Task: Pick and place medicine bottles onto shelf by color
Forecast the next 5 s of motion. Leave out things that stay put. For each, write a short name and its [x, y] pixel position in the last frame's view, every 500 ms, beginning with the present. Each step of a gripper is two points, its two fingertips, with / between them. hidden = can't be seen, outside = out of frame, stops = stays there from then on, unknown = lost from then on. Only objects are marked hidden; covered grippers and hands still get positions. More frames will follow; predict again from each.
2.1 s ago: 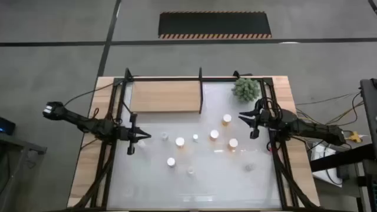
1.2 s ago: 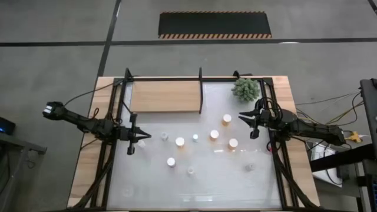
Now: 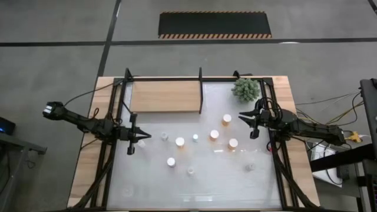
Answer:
robot's left gripper: [152, 138]/[152, 138] [152, 137]/[152, 137] [150, 134]/[150, 134] [141, 125]/[141, 125] [153, 118]/[153, 118] [173, 131]/[173, 131] [170, 140]/[171, 144] [163, 136]/[165, 147] [165, 129]/[166, 139] stops
robot's right gripper: [237, 118]/[237, 115] [237, 118]/[237, 115] [239, 113]/[240, 111] [246, 105]/[247, 103] [249, 101]/[250, 99] [248, 102]/[249, 99] [248, 102]/[249, 99] [246, 103]/[247, 100] stops

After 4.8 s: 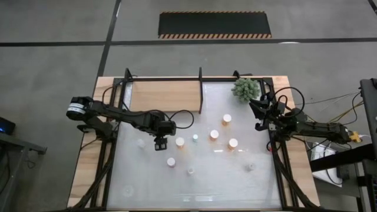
robot's left gripper: [165, 129]/[165, 138] [165, 131]/[165, 137] [164, 133]/[165, 137] [162, 111]/[163, 115] [152, 83]/[155, 87] [150, 80]/[153, 82] [151, 82]/[154, 84] [151, 82]/[154, 85] [150, 84]/[153, 87] [150, 84]/[154, 87] [150, 78]/[155, 83]

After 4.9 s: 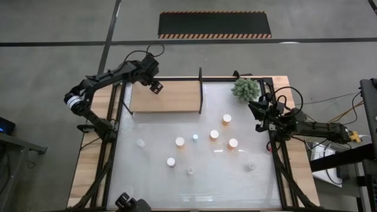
robot's left gripper: [149, 80]/[155, 85] [151, 82]/[153, 85] [151, 86]/[151, 86] [144, 85]/[144, 85] [149, 81]/[149, 81] [148, 82]/[148, 82] [144, 82]/[144, 82] [147, 88]/[147, 88] [144, 87]/[144, 87] [143, 86]/[143, 87] [159, 100]/[159, 100]

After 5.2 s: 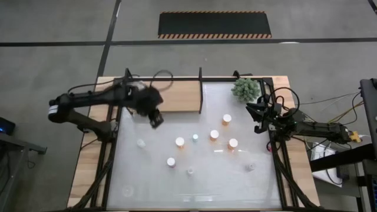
robot's left gripper: [161, 116]/[161, 116] [149, 143]/[149, 143] [136, 140]/[142, 144] [136, 138]/[143, 144] [137, 140]/[142, 144] [143, 141]/[147, 144] [162, 124]/[165, 128] [153, 99]/[156, 103] [144, 98]/[147, 101] stops

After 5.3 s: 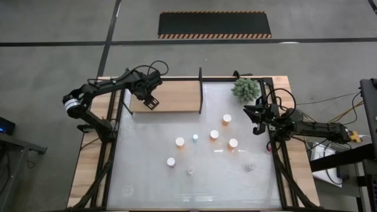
robot's left gripper: [143, 97]/[147, 101] [145, 95]/[148, 99] [146, 97]/[146, 98] [145, 99]/[145, 100] [141, 100]/[141, 101] [141, 100]/[141, 100] [140, 100]/[140, 100] [141, 99]/[141, 99] [166, 100]/[167, 101] [172, 116]/[172, 116] [161, 115]/[161, 115]
robot's right gripper: [240, 110]/[240, 108] [239, 110]/[240, 108] [239, 110]/[240, 108] [239, 111]/[239, 109] [239, 111]/[239, 109] [239, 112]/[239, 109] [239, 112]/[239, 109] [239, 112]/[239, 109] [238, 113]/[238, 111] [214, 120]/[213, 117] [191, 128]/[190, 125]

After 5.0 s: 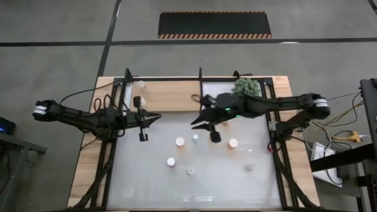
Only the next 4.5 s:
amber bottle with white cap: [180, 143] [180, 143] [180, 143] [180, 143] [180, 143] [180, 143] [180, 143] [171, 116] [173, 93] [170, 90]
robot's left gripper: [161, 115]/[161, 115] [157, 113]/[157, 113] [153, 117]/[153, 117] [147, 116]/[147, 116] stops
robot's right gripper: [191, 128]/[190, 125] [180, 133]/[180, 130] [180, 132]/[180, 126] [177, 143]/[177, 129] [179, 146]/[179, 133] [179, 145]/[178, 136] [178, 143]/[178, 136] [167, 117]/[168, 110] [173, 88]/[175, 81] [168, 88]/[170, 81]

